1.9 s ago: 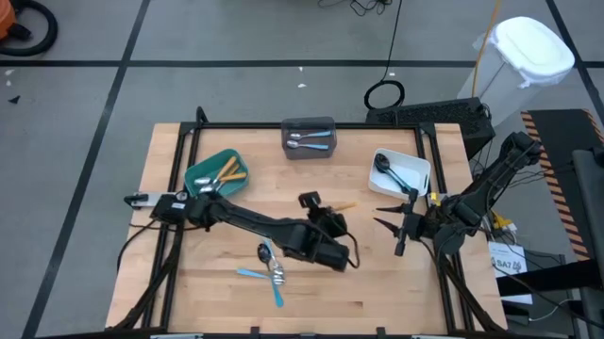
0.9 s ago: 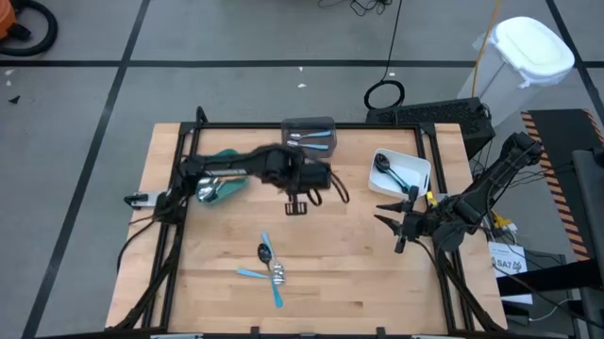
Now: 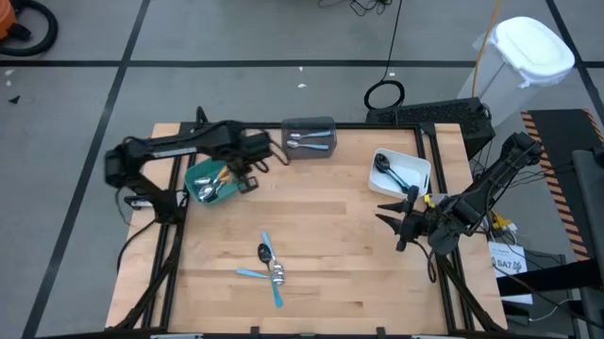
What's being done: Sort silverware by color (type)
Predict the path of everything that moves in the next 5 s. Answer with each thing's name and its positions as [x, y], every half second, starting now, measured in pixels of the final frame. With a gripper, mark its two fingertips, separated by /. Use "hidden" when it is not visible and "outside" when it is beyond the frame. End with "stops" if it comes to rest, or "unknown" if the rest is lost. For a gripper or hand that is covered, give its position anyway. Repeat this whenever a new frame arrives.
robot's left gripper: [244, 169]/[244, 170] [225, 184]/[225, 184] [212, 184]/[213, 185] [212, 182]/[214, 184] [210, 179]/[215, 185] [249, 190]/[254, 197] [279, 227]/[283, 234] [276, 260]/[279, 268] [270, 262]/[267, 271] [270, 267]/[265, 274] [270, 263]/[264, 269]
robot's right gripper: [376, 214]/[378, 206] [373, 208]/[375, 201] [372, 211]/[374, 204] [372, 212]/[373, 205] [372, 212]/[373, 205] [372, 213]/[373, 205] [368, 231]/[368, 223] [352, 258]/[351, 250] [348, 269]/[347, 262] [345, 265]/[345, 257] [339, 249]/[340, 242]

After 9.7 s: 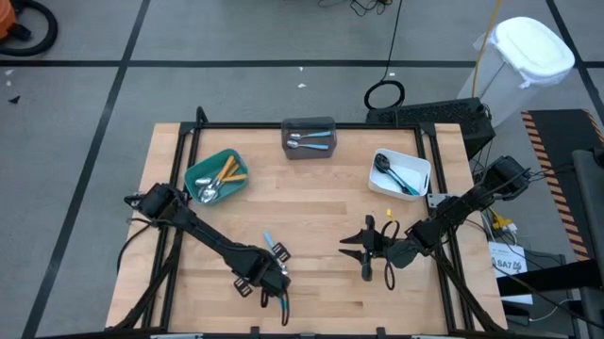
black spoon with teal handle: [274, 279] [276, 276] [279, 274] [281, 271] [299, 252] [309, 236] [311, 228] [315, 229] [319, 231] stops
robot's left gripper: [271, 269]/[266, 273] [272, 267]/[267, 271] [270, 269]/[269, 269] [275, 265]/[274, 265] [290, 246]/[290, 246] [304, 222]/[304, 223] [304, 225]/[304, 225] [306, 229]/[306, 229] [313, 232]/[313, 232] stops
robot's right gripper: [339, 249]/[339, 241] [339, 249]/[339, 241] [339, 249]/[339, 241] [338, 247]/[339, 239] [348, 232]/[349, 224] [353, 211]/[355, 204] [349, 236]/[349, 226] [343, 240]/[344, 224] [343, 240]/[344, 227] [342, 236]/[342, 230] [342, 235]/[343, 230]

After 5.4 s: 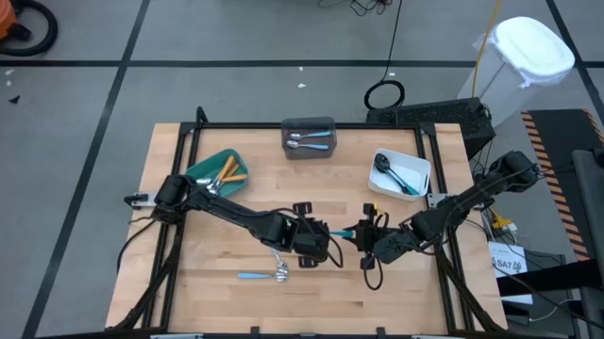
black spoon with teal handle: [323, 233] [333, 223] [351, 204] [372, 180] [383, 167] [397, 167] [399, 172] stops
robot's left gripper: [318, 227]/[319, 235] [317, 230]/[318, 241] [302, 242]/[303, 252] [301, 244]/[302, 255] [302, 242]/[303, 252] [303, 236]/[304, 246] [305, 229]/[306, 239] [309, 228]/[310, 238] stops
robot's right gripper: [342, 235]/[343, 229] [350, 232]/[350, 227] [370, 206]/[372, 201] [391, 189]/[393, 184] [396, 177]/[399, 172] [414, 175]/[417, 171] [420, 178]/[423, 174] [414, 179]/[417, 175] [412, 177]/[416, 172] [415, 174]/[419, 169] [392, 188]/[395, 182]

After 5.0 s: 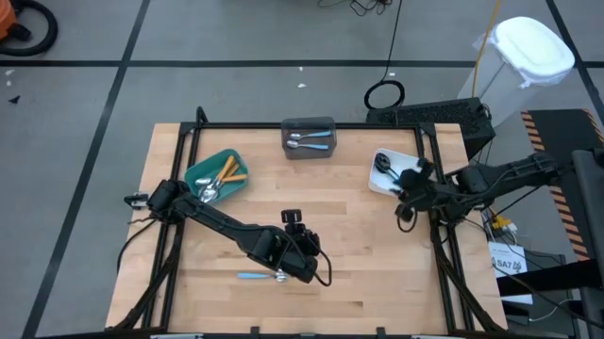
silver spoon with light blue handle: [262, 276] [262, 276] [262, 276] [262, 276] [262, 276] [262, 276] [266, 277] [281, 270] [301, 260] [322, 249] [343, 252]
robot's left gripper: [310, 229]/[311, 239] [292, 240]/[293, 250] [278, 267]/[279, 277] [265, 270]/[265, 279] [262, 269]/[262, 279] [267, 271]/[267, 277] [275, 275]/[275, 276] [290, 275]/[290, 275] [305, 251]/[305, 251] [330, 243]/[330, 243] [354, 252]/[354, 252]
robot's right gripper: [392, 188]/[395, 182] [373, 220]/[374, 213] [371, 235]/[370, 229] [365, 239]/[364, 232] [363, 240]/[362, 233] [362, 241]/[361, 234] [362, 241]/[361, 234] [362, 241]/[361, 234] [361, 241]/[360, 234] [345, 243]/[344, 235] [344, 253]/[342, 240]

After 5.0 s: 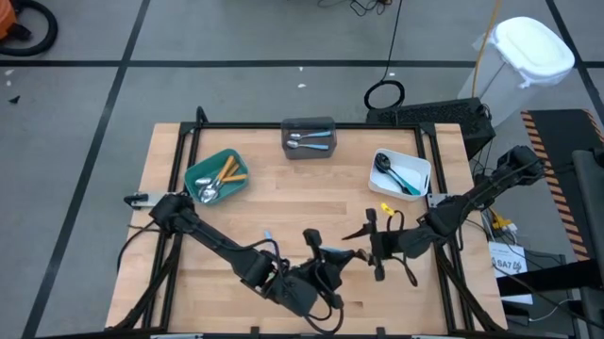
silver spoon with light blue handle: [343, 252] [359, 263] [359, 266] [353, 259] [347, 251] hidden hidden hidden hidden hidden hidden
robot's left gripper: [354, 252]/[354, 252] [370, 264]/[370, 264] [371, 268]/[371, 268] [369, 268]/[369, 268] [354, 256]/[357, 269] [334, 247]/[335, 259] [340, 241]/[338, 251] [345, 243]/[344, 253] [352, 246]/[350, 254] [359, 256]/[354, 264] [357, 254]/[353, 259]
robot's right gripper: [344, 253]/[342, 240] [348, 269]/[343, 253] [350, 279]/[345, 263] [346, 269]/[344, 265] [348, 252]/[347, 247] [355, 229]/[355, 225] [359, 239]/[359, 235] [360, 248]/[359, 243] [364, 259]/[363, 255] [363, 266]/[362, 261] [363, 266]/[362, 261]

